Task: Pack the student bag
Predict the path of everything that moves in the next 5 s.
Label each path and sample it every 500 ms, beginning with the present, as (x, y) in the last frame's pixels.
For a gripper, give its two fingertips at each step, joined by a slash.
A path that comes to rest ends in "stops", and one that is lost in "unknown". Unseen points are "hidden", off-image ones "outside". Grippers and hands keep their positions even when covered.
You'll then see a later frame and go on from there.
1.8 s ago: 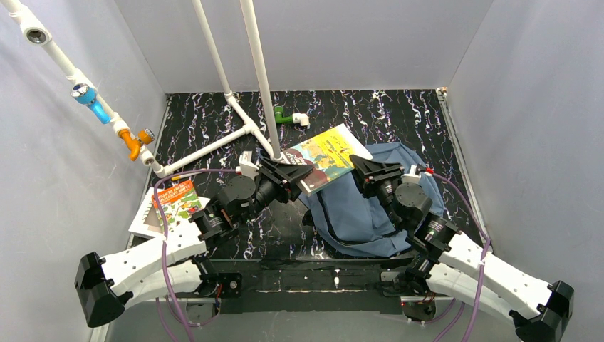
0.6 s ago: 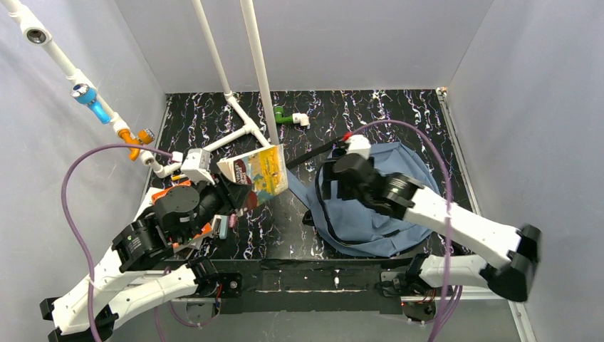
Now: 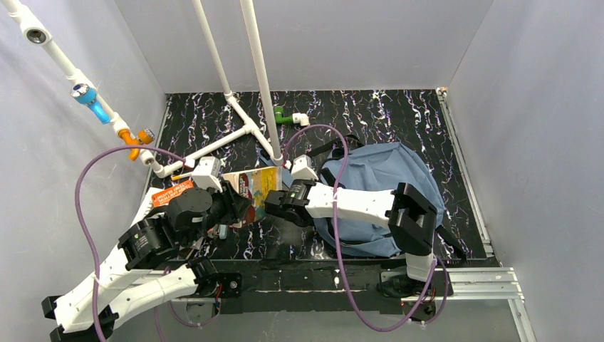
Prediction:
yellow illustrated book: (251, 195) (262, 197) (302, 198) (328, 194) (336, 185) (339, 180) (343, 181) hidden (352, 191) hidden hidden
robot's left gripper: (245, 199)/(249, 199) (260, 202)/(264, 202) (300, 205)/(303, 204) (321, 198)/(324, 196) (332, 181)/(336, 181) (344, 179)/(347, 179) (372, 179)/(374, 177) (351, 196)/(371, 186) (336, 195)/(361, 190) (293, 181)/(317, 186) (201, 171)/(225, 179)
robot's right gripper: (326, 194)/(345, 187) (347, 189)/(347, 189) (350, 172)/(350, 172) (349, 171)/(349, 171) (346, 171)/(346, 171) (345, 171)/(345, 171) (342, 171)/(343, 171) (345, 172)/(346, 172) (356, 169)/(356, 168) (341, 186)/(352, 185) (281, 198)/(308, 186)

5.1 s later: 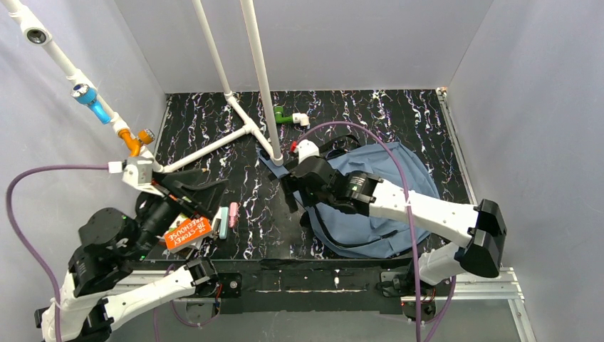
orange Treehouse book: (181, 214) (181, 214) (181, 214) (181, 214) (181, 214) (181, 214) (181, 214) (191, 214) (202, 215) (205, 216) (197, 217)
robot's left gripper: (205, 170)/(230, 178) (181, 179)/(207, 185) (175, 186)/(200, 194) (178, 187)/(202, 195) (180, 186)/(205, 194) (180, 186)/(205, 194) (180, 186)/(205, 194) (184, 185)/(209, 193) (191, 184)/(216, 188) (202, 184)/(226, 185) (202, 185)/(227, 187)
robot's right gripper: (287, 200)/(313, 188) (211, 234)/(233, 226) (205, 237)/(221, 239) (204, 238)/(218, 240) (198, 234)/(212, 235) (199, 228)/(211, 230) (199, 227)/(210, 229) (208, 229)/(213, 230) (228, 217)/(233, 218) (231, 216)/(236, 217) (226, 220)/(230, 221)

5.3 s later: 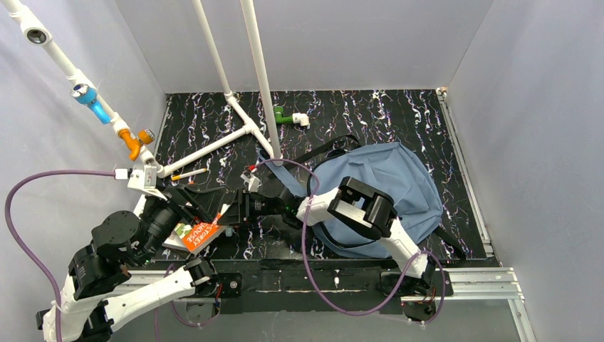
orange Treehouse book: (192, 218) (191, 218) (191, 218) (201, 214) (230, 203) (300, 177) (349, 134) (348, 127) (347, 119) (346, 112) (329, 118)
robot's left gripper: (200, 184)/(225, 186) (197, 184)/(223, 186) (197, 184)/(223, 186) (201, 181)/(228, 183) (212, 178)/(238, 180) (266, 175)/(291, 179) (323, 187)/(341, 184) (339, 163)/(348, 154) (342, 141)/(344, 134) (339, 136)/(342, 129) (332, 135)/(334, 133)
robot's right gripper: (218, 222)/(224, 223) (208, 222)/(216, 224) (211, 223)/(214, 224) (213, 211)/(216, 213) (259, 215)/(263, 215) (333, 195)/(340, 195) (344, 154)/(348, 157) (344, 144)/(345, 149) (351, 140)/(349, 144) (349, 139)/(348, 144) (343, 142)/(347, 153)

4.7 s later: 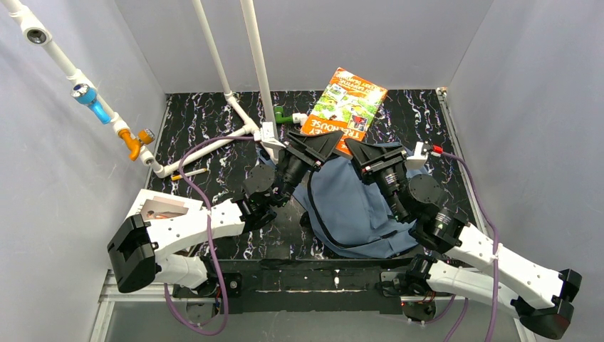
yellow illustrated book: hidden hidden hidden hidden hidden (358, 190) (357, 191) hidden (354, 196) (346, 197) (347, 197)
orange Treehouse book: (344, 111) (316, 124) (253, 154) (222, 176) (252, 190) (299, 205) (328, 200) (341, 189) (346, 175) (348, 189) (351, 193)
blue backpack: (373, 199) (373, 199) (373, 199) (373, 199) (373, 199) (374, 199) (372, 198) (371, 197) (369, 198) (360, 200) (360, 200)
robot's left gripper: (337, 135)/(340, 129) (317, 143)/(320, 143) (240, 173)/(244, 174) (223, 196)/(228, 196) (247, 203)/(252, 204) (291, 215)/(295, 214) (323, 204)/(326, 201) (342, 190)/(344, 187) (342, 179)/(345, 177) (363, 174)/(366, 172) (345, 188)/(361, 180)
robot's right gripper: (347, 140)/(346, 145) (344, 155)/(358, 169) (324, 205)/(352, 197) (313, 206)/(338, 194) (342, 201)/(349, 199) (366, 183)/(366, 183) (355, 186)/(355, 186) (356, 182)/(357, 182) (343, 182)/(343, 182) (346, 180)/(346, 180) (355, 183)/(355, 183)

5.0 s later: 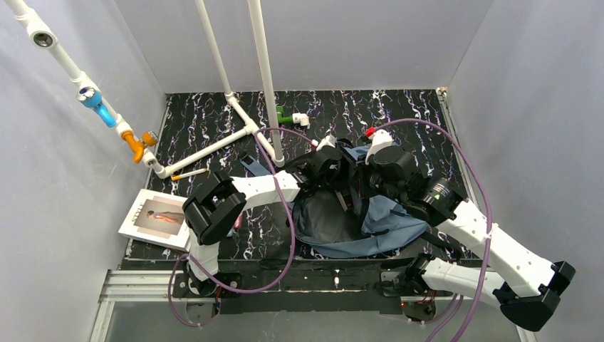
white book with cover photo: (161, 220) (161, 220) (161, 220) (161, 220) (161, 220) (161, 220) (160, 220) (164, 216) (194, 218) (203, 218) (204, 218)
robot's left gripper: (357, 180)/(365, 175) (335, 181)/(355, 173) (315, 194)/(333, 195) (208, 204)/(236, 204) (172, 197)/(196, 200) (173, 199)/(197, 214) (179, 204)/(200, 222) (185, 204)/(206, 221) (189, 203)/(210, 220) (205, 199)/(229, 213) (212, 197)/(235, 211)
robot's right gripper: (349, 182)/(350, 182) (363, 183)/(364, 183) (335, 198)/(347, 195) (287, 193)/(312, 179) (222, 221)/(244, 216) (195, 215)/(212, 217) (193, 203)/(203, 206) (198, 204)/(198, 204) (208, 192)/(208, 192) (244, 209)/(248, 210) (238, 207)/(254, 211)

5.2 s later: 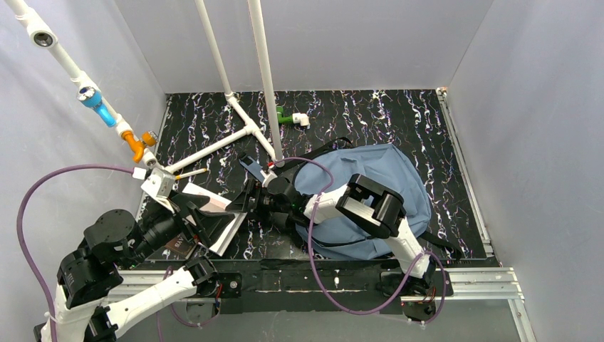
white book with cover photo: (204, 218) (206, 218) (215, 213) (219, 211) (222, 211) (222, 211) (221, 211) (228, 203) (241, 193) (266, 192) (290, 191)
robot's left gripper: (212, 199)/(235, 212) (213, 199)/(235, 213) (220, 199)/(243, 210) (226, 199)/(249, 209) (224, 200)/(247, 211) (222, 201)/(244, 212) (222, 201)/(244, 212) (222, 200)/(245, 211) (233, 195)/(260, 202) (225, 192)/(255, 198) (249, 186)/(272, 183)
robot's right gripper: (227, 207)/(241, 214) (228, 208)/(238, 213) (242, 203)/(249, 208) (243, 201)/(258, 208) (242, 210)/(259, 220) (238, 212)/(249, 223) (240, 209)/(246, 216) (244, 204)/(250, 210) (276, 181)/(283, 184) (324, 168)/(329, 172) (335, 180)/(336, 183)

